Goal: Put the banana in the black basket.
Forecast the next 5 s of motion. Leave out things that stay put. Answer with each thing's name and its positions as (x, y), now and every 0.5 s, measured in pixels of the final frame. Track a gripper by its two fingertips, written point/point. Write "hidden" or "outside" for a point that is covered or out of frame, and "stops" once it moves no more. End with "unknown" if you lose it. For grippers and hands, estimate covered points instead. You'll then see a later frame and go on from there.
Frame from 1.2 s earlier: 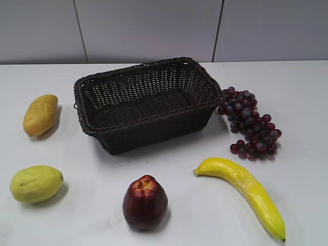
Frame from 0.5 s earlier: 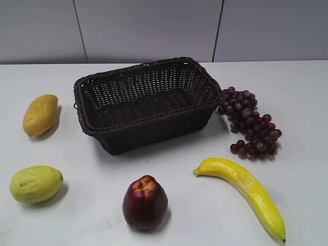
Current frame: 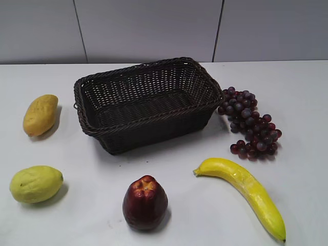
yellow banana: (248, 192) (248, 192) (248, 192) (248, 192) (247, 192) (247, 192) (267, 180) (228, 85) (164, 56) (153, 99) (150, 103)
robot's right gripper: outside outside (285, 150)/(316, 135) (245, 173)/(272, 156) (232, 187)/(254, 173) (234, 190)/(248, 181) (252, 191)/(265, 181) (220, 100)/(232, 90) (156, 60)/(162, 45) (149, 97)/(154, 80) (142, 91)/(156, 69)

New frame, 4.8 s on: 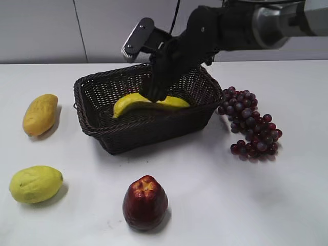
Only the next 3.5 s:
robot's right gripper: (144, 100)/(154, 75) (158, 84)/(179, 67) (227, 74)/(256, 56) (294, 150)/(327, 131) outside outside outside outside

